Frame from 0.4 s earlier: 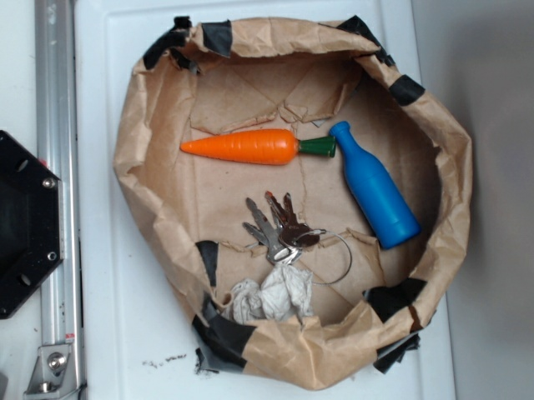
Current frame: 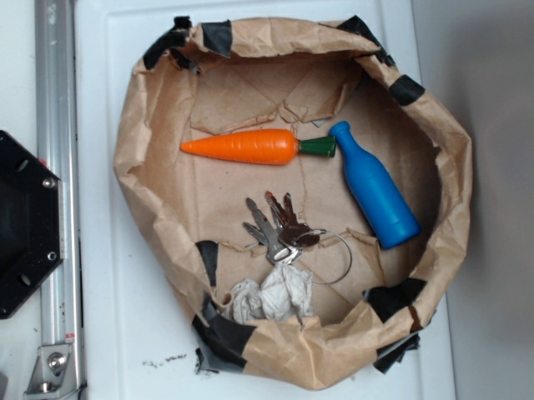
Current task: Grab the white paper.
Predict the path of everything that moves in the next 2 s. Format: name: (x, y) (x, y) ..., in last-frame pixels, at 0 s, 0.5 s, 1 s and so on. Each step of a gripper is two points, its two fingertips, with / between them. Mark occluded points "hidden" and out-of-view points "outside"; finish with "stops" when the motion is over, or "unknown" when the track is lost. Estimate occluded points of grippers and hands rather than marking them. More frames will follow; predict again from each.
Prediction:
robot's right gripper: outside (155, 175)/(200, 279) (244, 217)/(308, 273) (268, 281)/(323, 335) (246, 330)/(278, 371)

